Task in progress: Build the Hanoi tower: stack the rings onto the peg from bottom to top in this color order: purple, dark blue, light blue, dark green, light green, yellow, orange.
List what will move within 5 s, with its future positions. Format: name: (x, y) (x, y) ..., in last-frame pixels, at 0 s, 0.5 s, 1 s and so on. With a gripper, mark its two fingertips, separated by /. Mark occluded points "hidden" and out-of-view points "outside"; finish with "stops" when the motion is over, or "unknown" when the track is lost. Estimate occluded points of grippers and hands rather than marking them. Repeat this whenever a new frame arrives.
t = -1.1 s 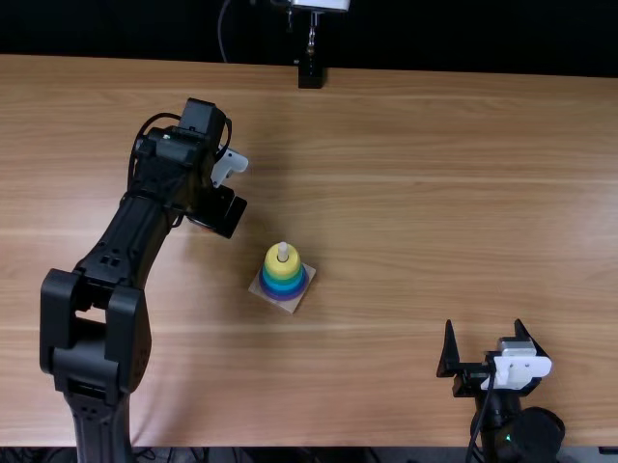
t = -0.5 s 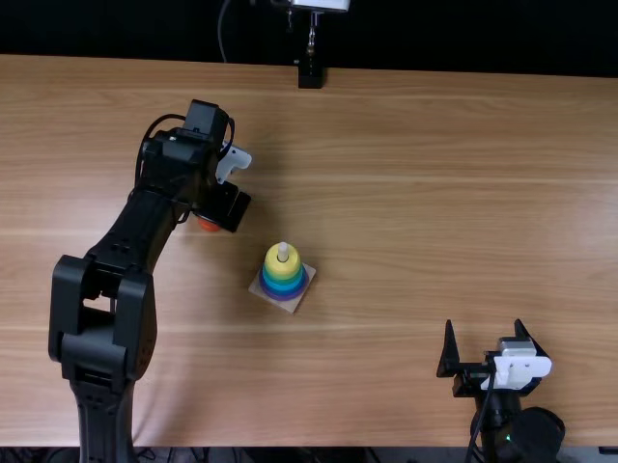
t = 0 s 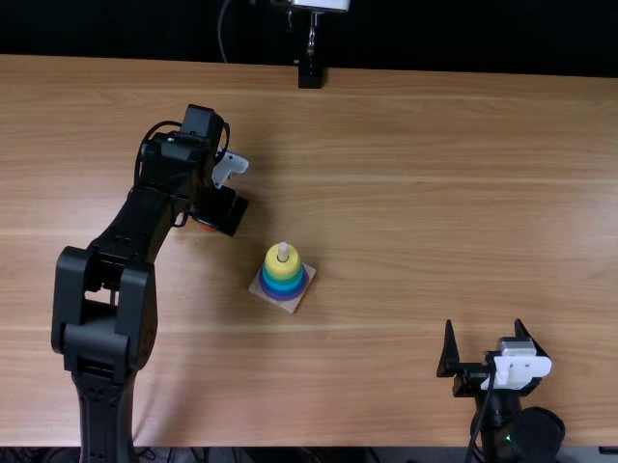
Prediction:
orange ring: (210, 217) (210, 216) hidden hidden hidden hidden hidden hidden hidden (283, 255) (283, 255)
robot's left gripper: (183, 204)/(232, 223) (191, 211)/(223, 223) (194, 214)/(218, 224) (184, 221)/(210, 231) (213, 236)/(241, 243) (234, 240)/(264, 248) (256, 235)/(285, 245) (262, 239)/(291, 249) (269, 242)/(297, 251) (265, 240)/(304, 254) (255, 201)/(308, 219)

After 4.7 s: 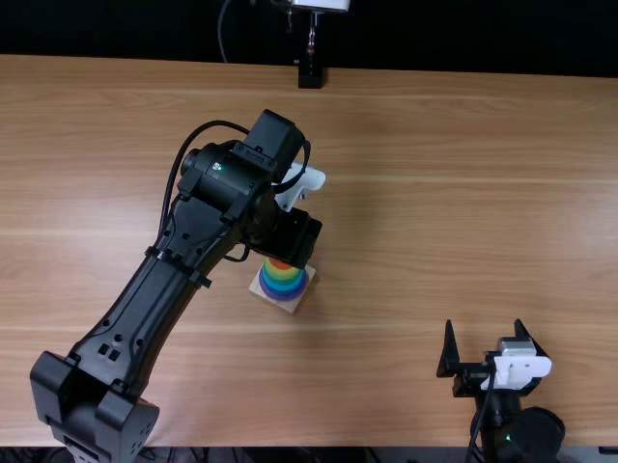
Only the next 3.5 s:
robot's left gripper: (263, 236)/(310, 253) (207, 166)/(269, 180) (114, 187)/(184, 189) (90, 267)/(159, 265) (99, 317)/(162, 317) (104, 317)/(166, 319) (102, 315)/(165, 317) (110, 325)/(174, 332)

